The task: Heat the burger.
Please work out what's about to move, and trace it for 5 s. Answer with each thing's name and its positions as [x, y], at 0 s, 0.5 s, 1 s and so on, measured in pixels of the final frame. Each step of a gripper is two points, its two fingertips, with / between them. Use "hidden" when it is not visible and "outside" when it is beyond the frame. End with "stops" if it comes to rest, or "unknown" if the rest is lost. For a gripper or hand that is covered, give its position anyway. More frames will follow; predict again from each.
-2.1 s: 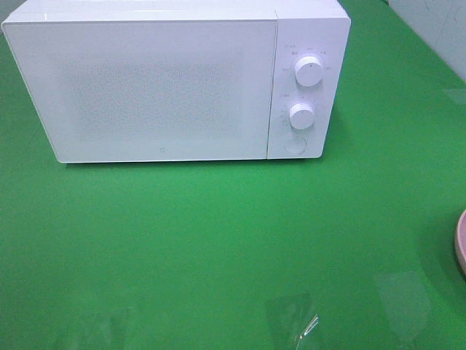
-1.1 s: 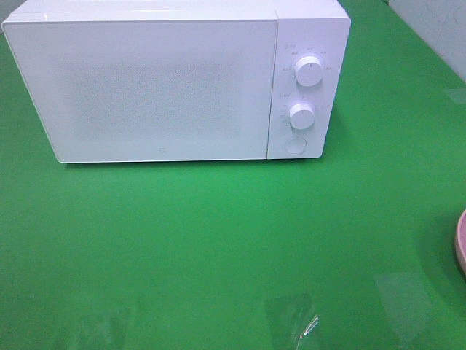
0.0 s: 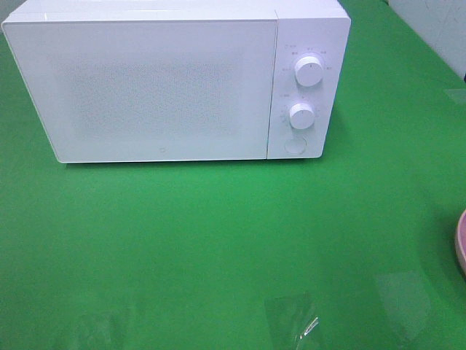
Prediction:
black robot gripper: outside [423, 84]/[430, 72] [364, 102]/[370, 92] [334, 124]/[339, 116] [318, 146]/[324, 139] [321, 149]/[326, 142] [324, 150]/[328, 143] [326, 152]/[327, 145] [327, 154]/[327, 146] [311, 149]/[311, 141] [301, 147]/[301, 139]

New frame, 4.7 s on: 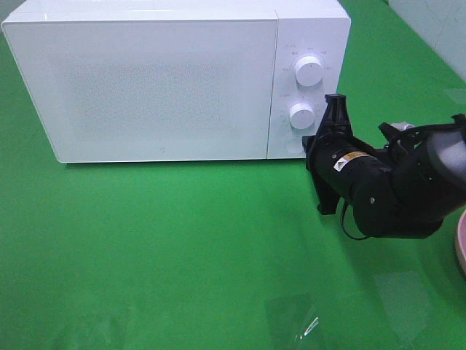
white microwave door: [150, 91] [150, 91] [150, 91] [150, 92] [142, 107] [107, 150] [78, 166] stops
black robot gripper: [305, 147]/[305, 139] [298, 147]/[298, 140] [292, 148]/[292, 141] [291, 147]/[291, 140] [290, 147]/[290, 140] [289, 147]/[289, 139] [291, 147]/[291, 140] [301, 154]/[301, 146] [308, 175]/[309, 167] [313, 189]/[316, 181] [337, 216]/[347, 209]

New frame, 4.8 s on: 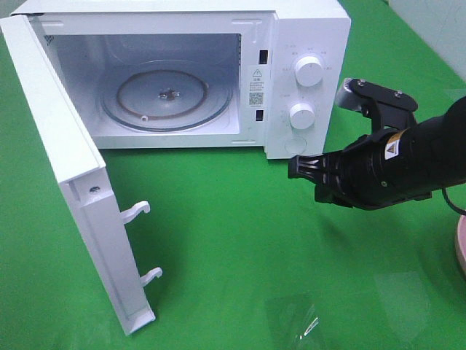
black robot gripper: [317, 197]/[320, 190] [366, 244]/[388, 239] [362, 198]/[392, 197] [422, 198]/[457, 190] [453, 208]/[465, 204] [450, 237]/[465, 233] [436, 250]/[465, 244] [435, 254]/[465, 248] [456, 257]/[465, 253] [464, 256]/[465, 252] [465, 246]/[465, 242]

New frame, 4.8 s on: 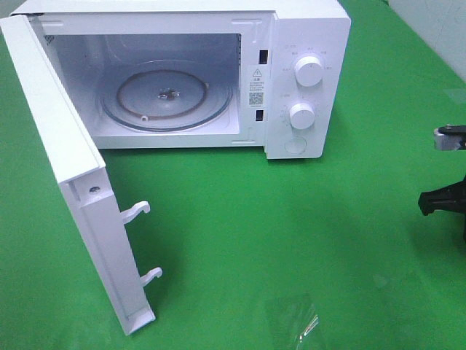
pink plate: hidden hidden hidden [465, 215] [460, 212] [450, 213] [432, 213] [389, 200] [356, 185] [306, 181] [291, 183]
burger: hidden hidden hidden hidden [463, 175] [451, 174] [429, 172] [376, 165] [329, 149] [270, 153] [253, 158]
black robot gripper: [465, 246]/[465, 243] [465, 244]/[465, 240] [465, 251]/[465, 246] [465, 257]/[465, 249] [465, 254]/[465, 246] [459, 253]/[460, 244] [446, 249]/[449, 240] [418, 237]/[420, 227] [390, 225]/[391, 215] [354, 221]/[356, 209] [343, 219]/[345, 208]

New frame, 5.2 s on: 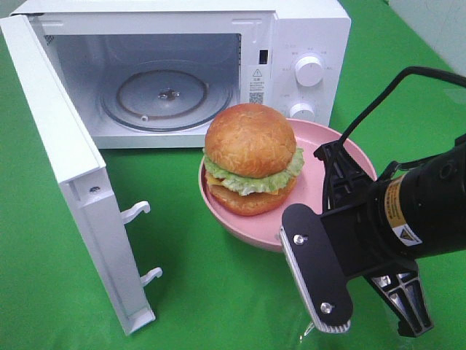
pink plate: [288, 184] [271, 178] [253, 176] [235, 167] [213, 153] [193, 139] [182, 124] [178, 108] [175, 104] [173, 100] [172, 103]
burger: [251, 159] [236, 155] [220, 155] [206, 147] [189, 130] [172, 118] [158, 105] [150, 91] [149, 86] stops
black robot gripper: [341, 218]/[344, 207] [330, 208]/[334, 198] [320, 203]/[324, 192] [299, 191]/[302, 181] [264, 175]/[267, 165] [234, 160]/[237, 150] [222, 144]/[224, 135] [215, 129]/[217, 120] [206, 127]/[208, 118] [197, 124]/[198, 115] [189, 126]/[190, 117]

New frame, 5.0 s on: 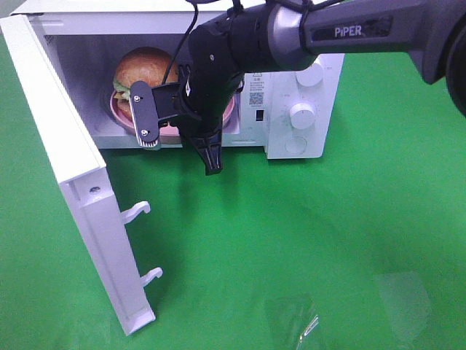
black robot gripper: [189, 126]/[190, 117] [186, 127]/[188, 118] [185, 132]/[185, 108] [184, 136]/[183, 97] [194, 141]/[193, 86] [215, 157]/[213, 87] [232, 166]/[240, 109] [271, 149]/[297, 171] [349, 197]/[361, 194] [399, 234]/[410, 242] [456, 260]/[465, 276]

